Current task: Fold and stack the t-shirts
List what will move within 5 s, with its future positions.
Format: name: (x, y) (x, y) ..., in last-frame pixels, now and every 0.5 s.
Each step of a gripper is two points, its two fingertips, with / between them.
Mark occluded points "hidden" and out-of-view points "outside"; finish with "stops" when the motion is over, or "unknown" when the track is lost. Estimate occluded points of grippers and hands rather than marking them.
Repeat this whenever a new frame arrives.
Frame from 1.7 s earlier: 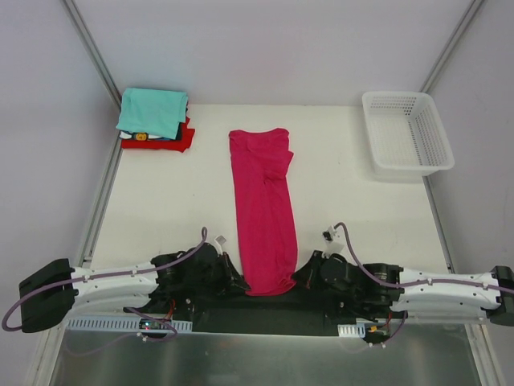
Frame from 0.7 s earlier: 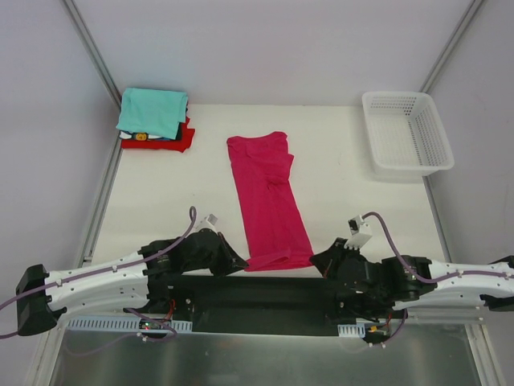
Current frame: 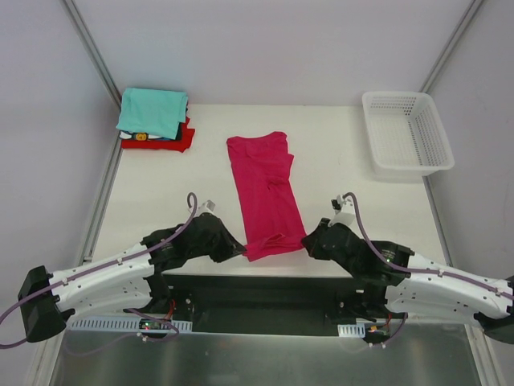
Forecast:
robot's left gripper: (244, 248)/(244, 248) (241, 237)/(241, 237) (245, 214)/(245, 214) (240, 202)/(241, 202) (241, 193)/(241, 193) (231, 198)/(249, 186) (227, 199)/(248, 186) (214, 190)/(235, 178) (201, 202)/(225, 190) (187, 199)/(211, 186) (185, 200)/(210, 187)
robot's right gripper: (303, 240)/(303, 240) (303, 230)/(303, 230) (294, 205)/(294, 205) (286, 189)/(286, 189) (289, 181)/(289, 181) (288, 183)/(289, 184) (285, 177)/(293, 179) (284, 173)/(295, 174) (275, 193)/(287, 193) (256, 201)/(268, 199) (247, 198)/(260, 197)

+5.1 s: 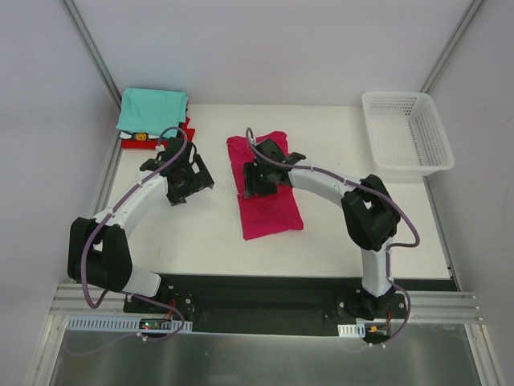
robot's left gripper: (185, 200)/(210, 187) (184, 201)/(209, 188) (185, 201)/(210, 188) (186, 201)/(211, 187) (185, 201)/(210, 188) (183, 202)/(209, 189) (183, 202)/(209, 189) (210, 206)/(233, 193) (235, 225)/(255, 209) (240, 208)/(259, 193) (239, 189)/(258, 175)
robot's right gripper: (246, 196)/(258, 195) (244, 191)/(256, 190) (247, 173)/(259, 172) (266, 194)/(279, 193) (270, 197)/(283, 195) (263, 192)/(275, 191) (262, 177)/(274, 176) (289, 179)/(302, 180) (306, 199)/(320, 201) (309, 208)/(322, 210) (312, 210)/(325, 212)

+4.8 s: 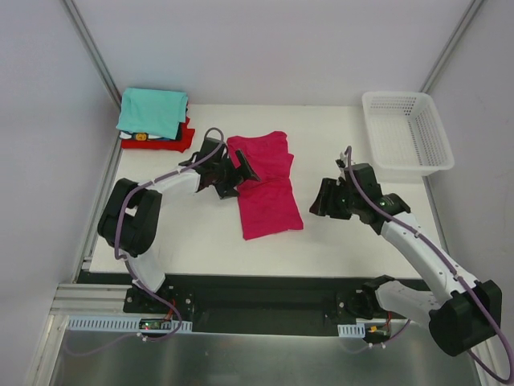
robot's left gripper: (240, 193)/(259, 179) (239, 187)/(258, 173) (228, 202)/(246, 188) (235, 228)/(250, 217) (237, 232)/(252, 221) (241, 237)/(256, 226) (249, 234)/(261, 224) (251, 236)/(252, 235) stops
robot's right gripper: (311, 209)/(324, 211) (312, 211)/(325, 213) (304, 217)/(317, 219) (303, 222)/(315, 224) (302, 221)/(314, 223) (301, 220)/(313, 223) (301, 220)/(314, 223) (301, 221)/(313, 223) (297, 222)/(309, 224) (293, 219)/(303, 222) (294, 224)/(303, 227)

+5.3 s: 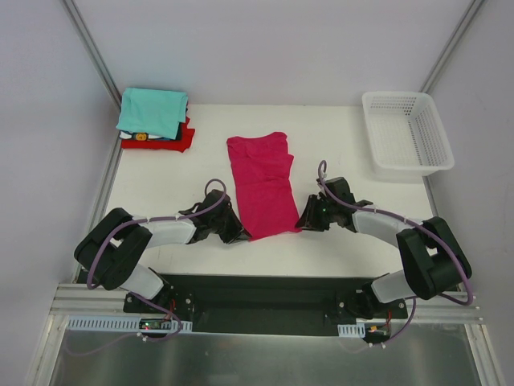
magenta t-shirt: (265, 185) (265, 193) (266, 200) (267, 203) (268, 199) (267, 191) (267, 190) (267, 187) (267, 184) (267, 181) (267, 175)
robot's left gripper: (250, 237)/(251, 236) (250, 238)/(250, 237) (247, 246)/(247, 246) (246, 254)/(246, 254) (244, 231)/(245, 231) (236, 214)/(237, 213) (238, 199)/(239, 198) (238, 180)/(239, 180) (237, 170)/(238, 169) (240, 156)/(241, 156) (243, 156)/(243, 156)
robot's right gripper: (296, 226)/(300, 227) (298, 227)/(298, 227) (300, 236)/(300, 236) (306, 247)/(306, 247) (306, 227)/(306, 227) (301, 214)/(301, 214) (302, 197)/(302, 197) (300, 180)/(300, 180) (296, 171)/(296, 171) (295, 158)/(295, 158) (295, 159)/(295, 159)

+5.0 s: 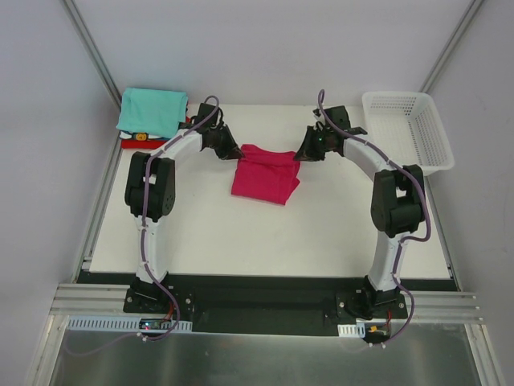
robot's left gripper: (243, 156)/(243, 155) (230, 151)/(248, 139) (228, 160)/(247, 148) (232, 198)/(252, 188) (224, 190)/(243, 181) (224, 172)/(237, 165) (230, 181)/(240, 173) (233, 185)/(239, 179) (236, 181)/(238, 178) (238, 185)/(239, 183) (238, 187)/(238, 186)
robot's right gripper: (296, 158)/(296, 158) (294, 156)/(305, 159) (288, 160)/(299, 163) (293, 199)/(301, 202) (291, 197)/(300, 200) (292, 199)/(301, 202) (292, 198)/(302, 201) (292, 198)/(302, 201) (292, 198)/(302, 201) (298, 191)/(307, 195) (294, 188)/(301, 193)

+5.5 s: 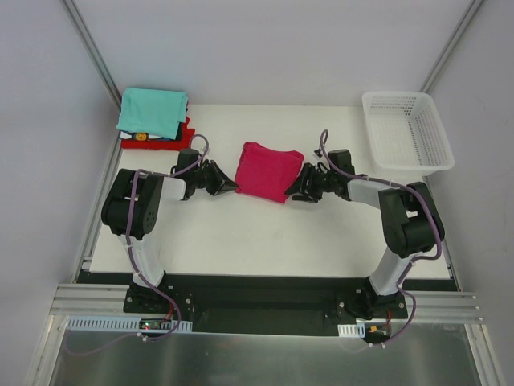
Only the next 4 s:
robot's right gripper: (285, 193)/(292, 197) (282, 194)/(288, 198) (282, 195)/(284, 196) (282, 196)/(282, 196) (286, 196)/(287, 196) (292, 198)/(292, 198) (297, 195)/(297, 195) (296, 194)/(300, 197) (289, 196)/(293, 198)

